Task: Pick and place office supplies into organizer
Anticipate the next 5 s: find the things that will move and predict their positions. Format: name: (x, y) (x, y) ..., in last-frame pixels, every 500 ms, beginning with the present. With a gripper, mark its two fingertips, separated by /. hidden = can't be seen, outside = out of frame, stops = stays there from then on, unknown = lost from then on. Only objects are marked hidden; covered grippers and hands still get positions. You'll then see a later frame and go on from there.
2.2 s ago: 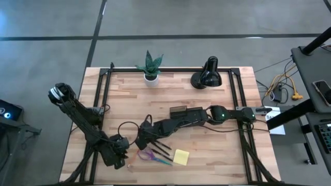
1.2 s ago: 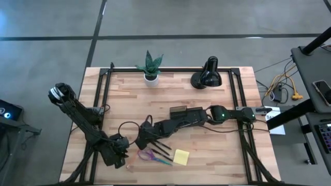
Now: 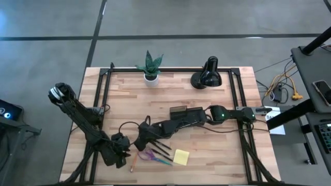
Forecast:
orange pencil: (136, 158) (137, 155) (137, 151) stops
robot's right gripper: (139, 139)/(139, 139) (140, 140)/(140, 140) (143, 141)/(143, 141) (149, 140)/(149, 140) (147, 144)/(147, 144) (147, 143)/(147, 143) (148, 143)/(148, 143) (145, 144)/(145, 143) stops

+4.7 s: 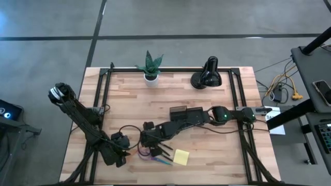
orange pencil: (136, 152) (136, 150) (137, 148) (136, 147) (136, 146) (136, 146) (136, 146) (136, 147) (141, 140) (148, 132) (155, 124)
robot's left gripper: (129, 151)/(130, 155) (129, 151)/(130, 155) (130, 151)/(130, 155) (127, 153)/(128, 157) (122, 150)/(123, 153) (121, 146)/(121, 150) (121, 147)/(122, 151) (122, 149)/(122, 150) (120, 150)/(120, 151) (136, 132)/(136, 132) (148, 137)/(148, 137)
robot's right gripper: (146, 143)/(146, 141) (147, 143)/(146, 141) (147, 143)/(146, 142) (147, 142)/(147, 142) (148, 143)/(148, 143) (147, 143)/(147, 143) (147, 143)/(147, 143) (146, 142)/(146, 142) (144, 125)/(145, 122) (165, 119)/(169, 116) (187, 115)/(190, 113)

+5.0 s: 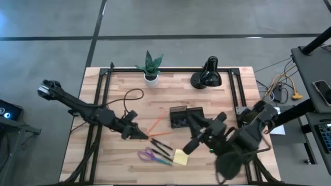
orange pencil: (155, 124) (155, 122) (155, 116) (155, 113) (153, 114) (158, 115) (166, 114) (173, 112) (176, 111) stops
robot's left gripper: (148, 137)/(148, 137) (148, 138)/(148, 138) (150, 129)/(149, 129) (148, 127)/(148, 127) (147, 125)/(147, 125) (151, 117)/(151, 117) (167, 111)/(167, 111) (171, 110)/(171, 110) (171, 109)/(171, 109) (171, 111)/(171, 105) (166, 110)/(163, 107)
robot's right gripper: (187, 115)/(190, 113) (198, 106)/(200, 104) stops

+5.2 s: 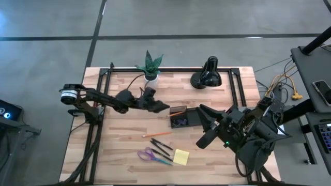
robot's left gripper: (169, 106)/(165, 104) (159, 112)/(159, 115) (140, 108)/(141, 112) (141, 117)/(141, 122) (137, 125)/(136, 130) (136, 136)/(135, 141) (134, 140)/(133, 146) (134, 137)/(133, 144) (132, 135)/(133, 140) (134, 135)/(136, 140) (135, 135)/(136, 140)
robot's right gripper: (197, 107)/(200, 105) (197, 107)/(199, 105) (197, 107)/(200, 105) (195, 102)/(198, 100) (190, 83)/(193, 81) (186, 73)/(189, 71) (181, 121)/(183, 119) (175, 139)/(175, 139) (166, 138)/(166, 138) (172, 136)/(172, 136) (173, 132)/(173, 132)

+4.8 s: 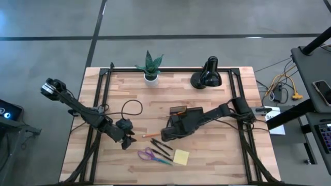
orange pencil: (157, 135) (154, 134) (151, 134) (149, 135) (148, 135) (148, 135) (146, 134) stops
robot's left gripper: (134, 135)/(136, 140) (137, 137)/(139, 142) (138, 138)/(140, 143) (138, 138)/(139, 143) (138, 138)/(139, 143) (138, 138)/(139, 144) (136, 141)/(137, 147) (136, 141)/(137, 147) (137, 142)/(138, 148) (130, 132)/(130, 139) (129, 132)/(128, 139)
robot's right gripper: (174, 133)/(174, 133) (170, 132)/(170, 132) (170, 130)/(170, 130) (156, 129)/(156, 129) (162, 125)/(162, 125) (155, 130)/(155, 130) (160, 129)/(160, 129) (162, 130)/(162, 130) (163, 132)/(163, 132) stops

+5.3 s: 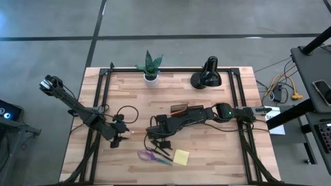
orange pencil: (146, 132) (146, 133) (145, 134) (144, 136) (141, 140) (146, 135) (163, 129) (176, 125) (172, 118) (160, 113) (159, 113)
robot's left gripper: (129, 132)/(128, 138) (134, 129)/(133, 136) (132, 133)/(132, 136) (131, 136)/(131, 136) (130, 141)/(130, 141) (135, 137)/(135, 137) (149, 132)/(149, 132) (160, 131)/(160, 131) (156, 126)/(156, 126) (141, 127)/(141, 127) (148, 117)/(149, 117)
robot's right gripper: (162, 135)/(162, 135) (161, 134)/(161, 134) (161, 134)/(161, 134) (160, 134)/(160, 134) (155, 117)/(155, 117) (175, 97)/(176, 97) (196, 102)/(196, 102) (202, 103)/(202, 103) stops

